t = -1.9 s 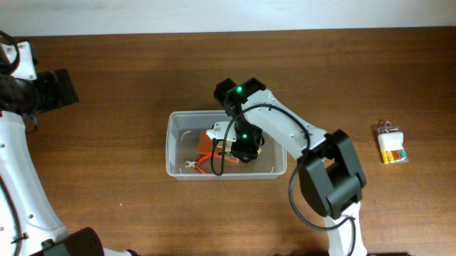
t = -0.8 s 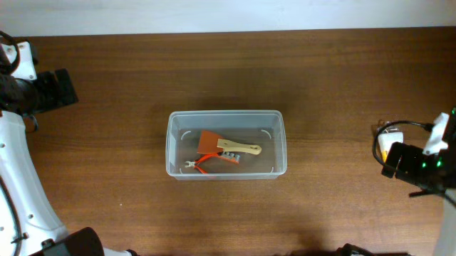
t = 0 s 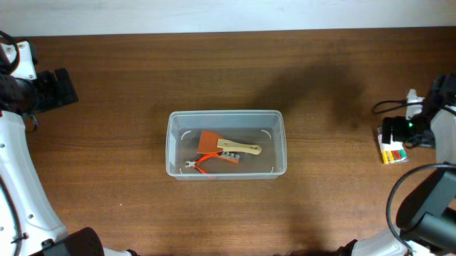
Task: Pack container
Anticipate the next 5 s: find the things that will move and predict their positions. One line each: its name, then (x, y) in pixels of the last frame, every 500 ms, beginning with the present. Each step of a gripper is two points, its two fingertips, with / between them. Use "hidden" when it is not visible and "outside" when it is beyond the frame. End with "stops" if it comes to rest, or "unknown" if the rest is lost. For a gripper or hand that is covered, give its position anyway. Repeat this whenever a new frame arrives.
clear pack of coloured pieces with white label: (391, 144) (391, 144) (391, 144) (389, 142) (389, 141) (389, 135) (390, 104) hidden (251, 138) (252, 143) (253, 141)
robot's right gripper: (383, 137)/(420, 141) (374, 143)/(407, 143) (370, 146)/(402, 148) (376, 144)/(395, 146) (379, 143)/(393, 145) (378, 143)/(393, 145) (375, 100)/(392, 100) (264, 111)/(272, 94) (248, 144)/(252, 130) (248, 153)/(253, 137) (248, 158)/(257, 130)

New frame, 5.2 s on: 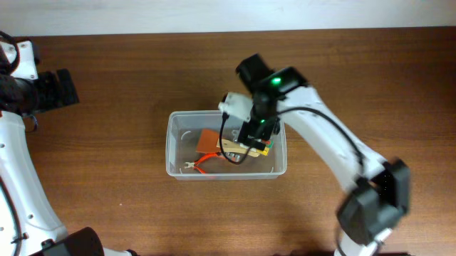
robot's left gripper: (34, 98)/(78, 89) (86, 64)/(127, 71) (108, 85)/(146, 92) (103, 127)/(146, 135) (101, 152)/(146, 159) (110, 171)/(152, 179) (114, 184)/(154, 192) stops
robot's right gripper: (248, 143)/(258, 111) (326, 70)/(363, 60) (374, 92)/(413, 95) (350, 150)/(395, 148) (341, 179)/(384, 177) (341, 180)/(384, 177) (337, 187)/(381, 181) (326, 164)/(370, 155) (322, 158)/(361, 154) stops

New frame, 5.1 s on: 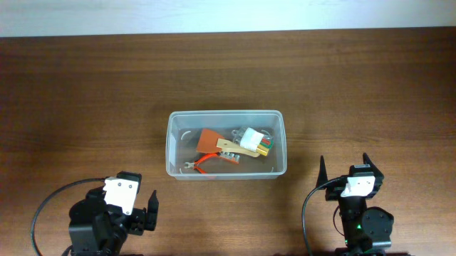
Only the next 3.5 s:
robot's left gripper: (114, 184)/(154, 192) (128, 181)/(168, 196) (117, 154)/(159, 160) (114, 163)/(153, 163) (110, 164)/(149, 161) stops

